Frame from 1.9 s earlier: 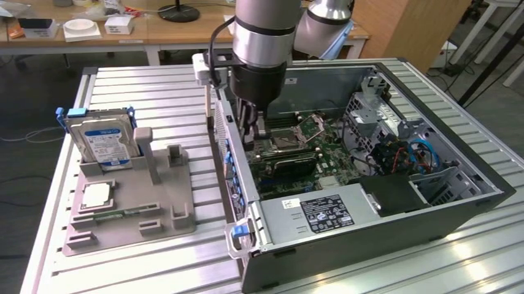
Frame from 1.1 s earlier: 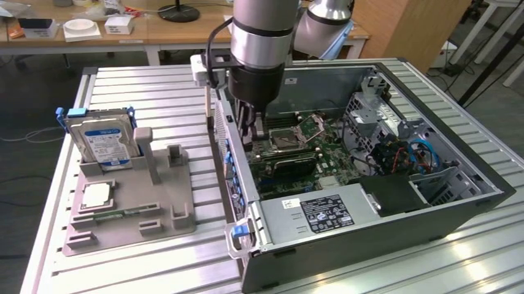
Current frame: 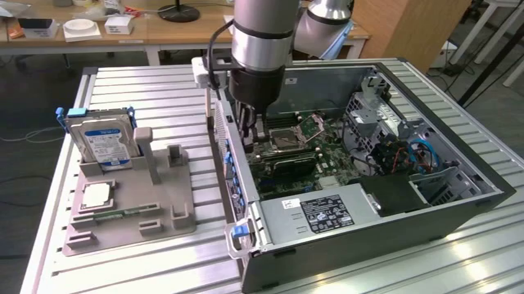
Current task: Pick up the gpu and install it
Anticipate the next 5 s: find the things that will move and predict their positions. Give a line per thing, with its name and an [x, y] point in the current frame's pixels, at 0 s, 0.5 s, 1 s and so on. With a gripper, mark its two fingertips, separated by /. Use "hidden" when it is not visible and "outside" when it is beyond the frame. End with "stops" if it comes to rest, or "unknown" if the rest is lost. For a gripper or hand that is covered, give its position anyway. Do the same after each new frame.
thin metal CPU socket lever: [261, 148] [263, 146] [267, 145] [272, 144] [277, 145] [280, 147] [282, 148] stops
gripper: [244, 152]/[244, 153] [249, 154]/[249, 154] [258, 154]/[258, 154] [269, 155]/[269, 155] [279, 156]/[279, 156] [283, 157]/[283, 157] [285, 159]/[285, 159] stops

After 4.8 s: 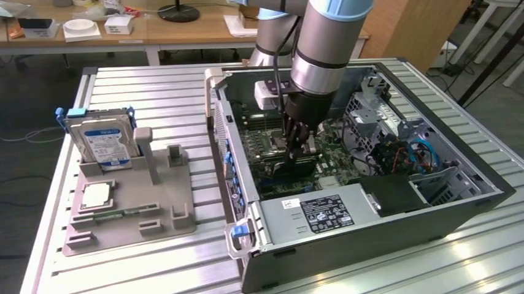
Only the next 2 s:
gripper: [286, 163]/[286, 163] [286, 162]/[286, 162] [288, 157]/[288, 157] [290, 151]/[290, 152] [291, 148]/[291, 148]

